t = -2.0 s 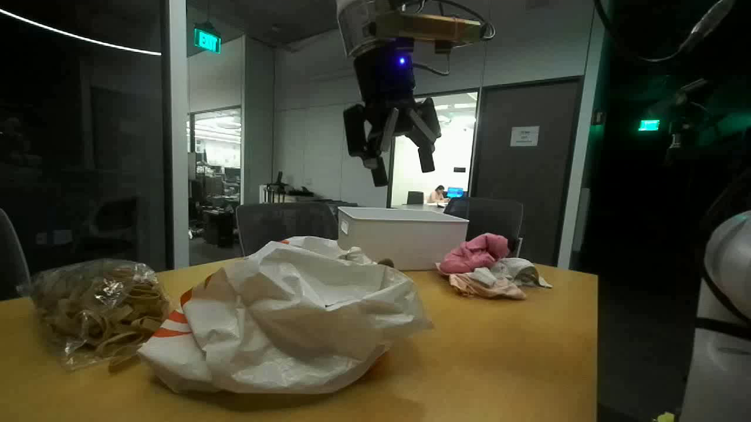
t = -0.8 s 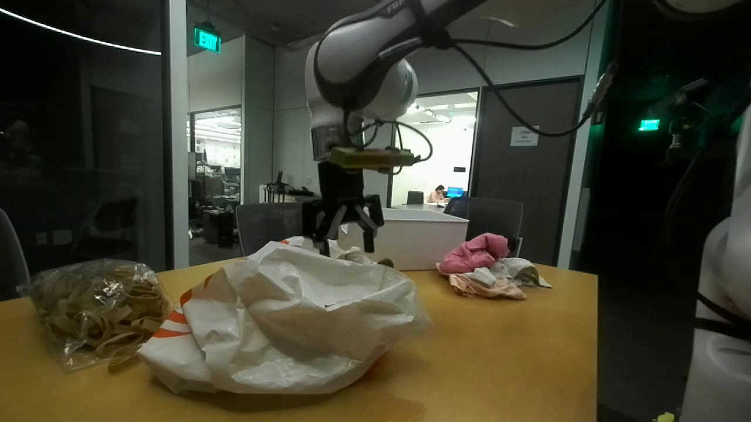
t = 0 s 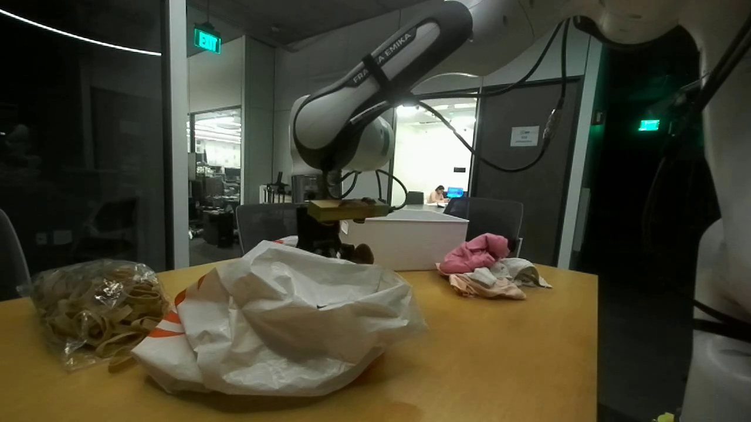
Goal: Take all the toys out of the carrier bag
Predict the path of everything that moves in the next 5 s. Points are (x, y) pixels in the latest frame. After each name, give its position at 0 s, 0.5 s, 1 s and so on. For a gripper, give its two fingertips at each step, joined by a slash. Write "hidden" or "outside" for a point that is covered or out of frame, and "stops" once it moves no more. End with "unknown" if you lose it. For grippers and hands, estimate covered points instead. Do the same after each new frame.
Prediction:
brown plush monkey: (343, 281) (356, 245) (391, 222) (438, 231) (442, 274) (434, 279) (426, 287) (419, 295) (414, 300) stops
gripper: (332, 300)/(313, 306) (350, 271)/(348, 272) (402, 228)/(401, 229) (451, 249)/(450, 250) (448, 298)/(447, 298) (439, 286)/(425, 294) (448, 225)/(419, 247) (407, 225)/(371, 243) (375, 246)/(337, 259) (357, 280)/(325, 292) (326, 300)/(300, 312)

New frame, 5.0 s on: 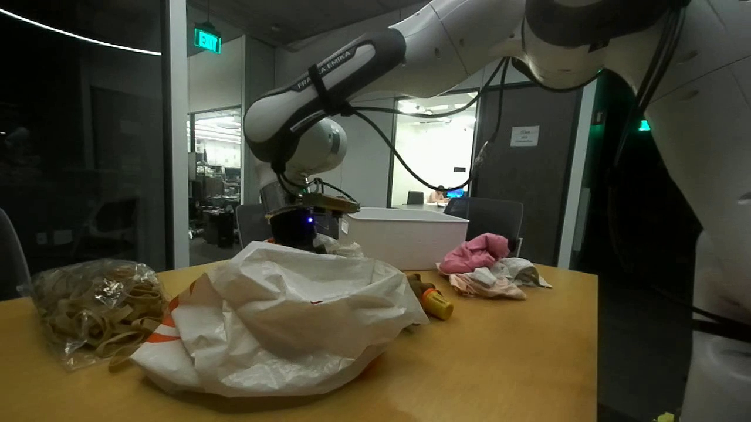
small red toy fruit: hidden hidden hidden hidden hidden hidden (359, 253) (392, 257) (408, 265) (411, 276) (412, 281)
gripper: (326, 300)/(300, 312) (319, 305)/(307, 313) (319, 301)/(311, 306) (315, 289)/(299, 304) (317, 295)/(306, 306) (319, 291)/(310, 299) (365, 248)/(353, 251) (400, 244)/(386, 250) (418, 262)/(402, 272) (406, 248)/(376, 264) (357, 218)/(323, 230)

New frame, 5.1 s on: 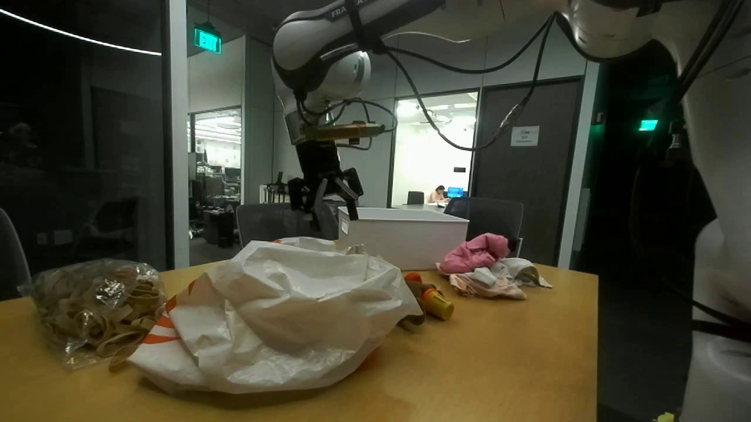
red plush radish with green leaves: hidden hidden hidden hidden hidden hidden hidden hidden hidden (325, 261) (347, 254)
white plastic carrier bag: (275, 315) (271, 318) (273, 318) (273, 318) (267, 321) (263, 322) (259, 320) stops
gripper: (354, 221)/(320, 233) (363, 267)/(335, 285) (352, 271)/(326, 291) (351, 274)/(327, 296) (332, 295)/(311, 316) (305, 293)/(284, 311) (293, 308)/(274, 328) (289, 311)/(281, 319) (292, 293)/(291, 294) (316, 258)/(315, 258) (352, 230)/(352, 230)

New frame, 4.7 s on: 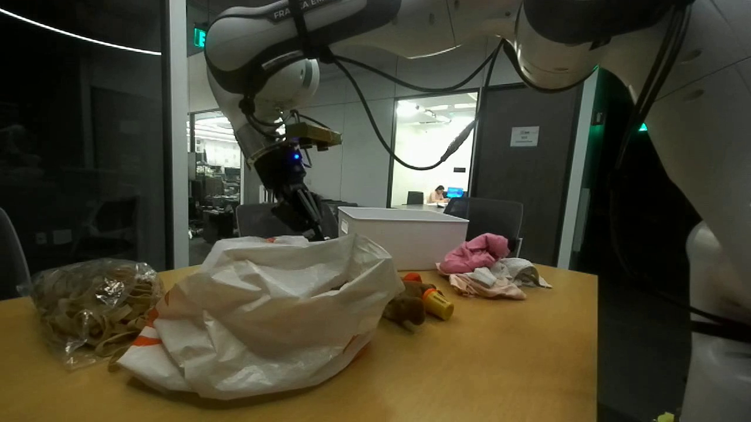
red plush radish with green leaves: (325, 261) (358, 251) (391, 240) (423, 238) (449, 271) (460, 285) stops
gripper: (322, 249)/(322, 249) (368, 222)/(367, 222) (395, 203)/(395, 204) (423, 211)/(421, 214) (402, 213)/(386, 230) (361, 234)/(340, 255) (351, 252)/(331, 272) (347, 253)/(330, 273) (355, 270)/(348, 288) (355, 291)/(353, 307) (353, 303)/(353, 319)

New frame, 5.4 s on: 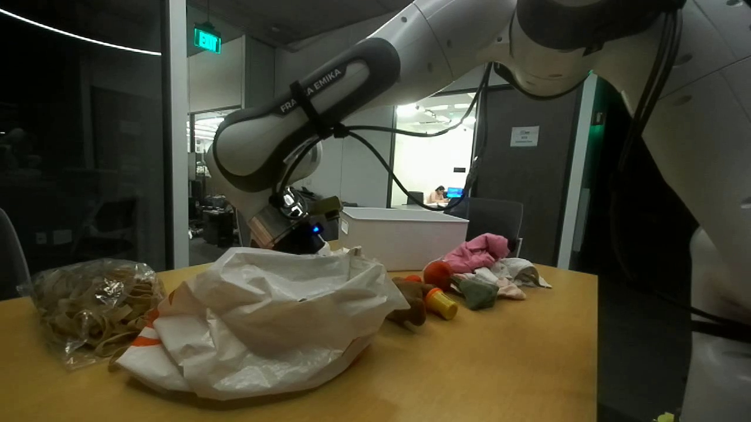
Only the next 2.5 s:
orange toy fruit: hidden hidden (356, 242) (392, 231) (421, 251) (428, 264)
gripper: (353, 305)/(353, 319) (350, 279)/(347, 292) (361, 228)/(351, 240) (405, 217)/(389, 230) (439, 241)/(419, 258) (438, 250)/(411, 271)

